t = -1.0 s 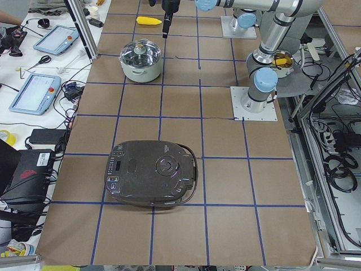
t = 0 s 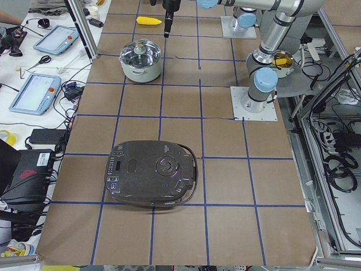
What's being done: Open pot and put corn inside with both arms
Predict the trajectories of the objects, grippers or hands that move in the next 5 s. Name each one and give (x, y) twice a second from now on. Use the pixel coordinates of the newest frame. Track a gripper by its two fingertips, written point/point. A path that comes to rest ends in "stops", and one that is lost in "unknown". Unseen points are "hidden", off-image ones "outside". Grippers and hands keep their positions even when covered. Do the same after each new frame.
right gripper: (166, 38)/(167, 33) (166, 39)/(166, 34) (164, 38)/(165, 33) (160, 38)/(161, 33) (153, 40)/(154, 35) (146, 42)/(146, 37) (142, 45)/(143, 40) (140, 49)/(141, 43) (139, 51)/(139, 46) (138, 51)/(139, 47) (137, 54)/(137, 51)

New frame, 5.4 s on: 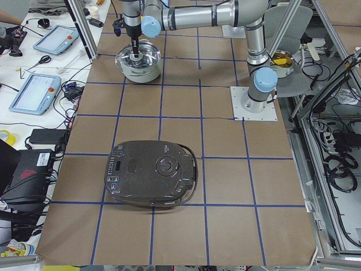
glass pot lid: (138, 59) (144, 81) (150, 103) (153, 116) stops
yellow corn cob: hidden hidden hidden (139, 28) (141, 43) (143, 52) (142, 56) (142, 61) stops
left gripper: (146, 23)/(147, 18) (143, 24)/(143, 19) (139, 25)/(140, 20) (139, 32)/(140, 27) (142, 47)/(143, 42) (144, 55)/(144, 49) outside outside outside outside outside
right gripper: (136, 57)/(136, 53) (142, 79)/(142, 75) (148, 102)/(148, 97) (151, 114)/(151, 109) (151, 116)/(152, 111) (155, 104)/(155, 98) (161, 77)/(161, 71) (167, 50)/(167, 45) (169, 40)/(169, 35) stops

